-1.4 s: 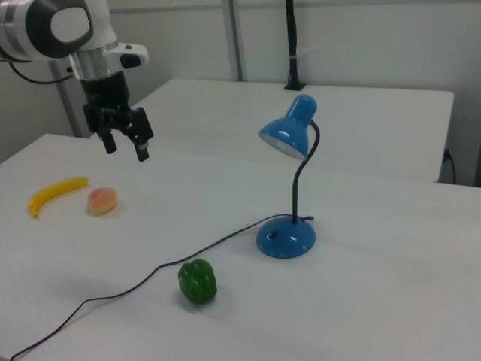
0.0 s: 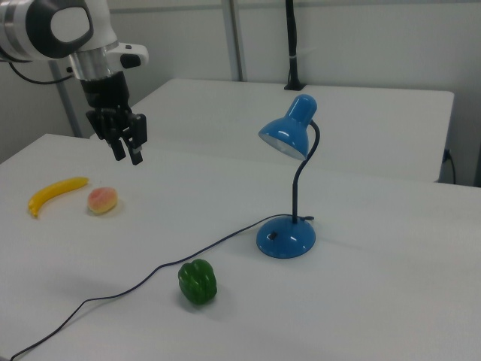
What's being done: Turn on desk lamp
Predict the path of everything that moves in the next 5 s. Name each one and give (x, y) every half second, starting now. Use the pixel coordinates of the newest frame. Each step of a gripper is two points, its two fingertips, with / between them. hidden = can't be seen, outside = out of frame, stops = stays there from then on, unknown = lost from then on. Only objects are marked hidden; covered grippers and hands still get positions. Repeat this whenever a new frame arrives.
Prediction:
gripper: (147, 163)/(131, 159) (139, 163)/(139, 163) (141, 163)/(141, 163) (173, 171)/(173, 171) (204, 191)/(204, 191) (216, 233)/(216, 233) (241, 243)/(240, 243) (259, 234)/(259, 234) (274, 230)/(274, 230) (280, 233)/(280, 233) (283, 235)/(283, 235)

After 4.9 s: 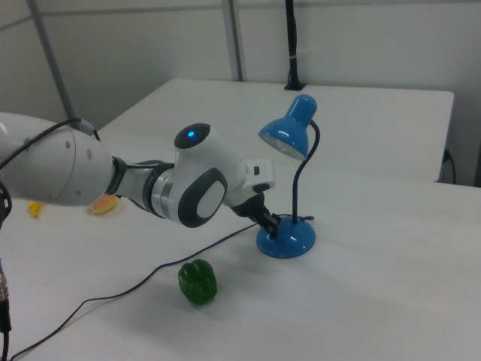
gripper: (282, 233)/(282, 233) (285, 232)/(285, 232) (285, 234)/(285, 233) (286, 233)/(285, 233) (287, 232)/(287, 232) (288, 232)/(287, 232) (270, 237)/(270, 237) (213, 213)/(213, 213) (156, 182)/(156, 182) (147, 173)/(135, 172) (155, 159)/(124, 156)

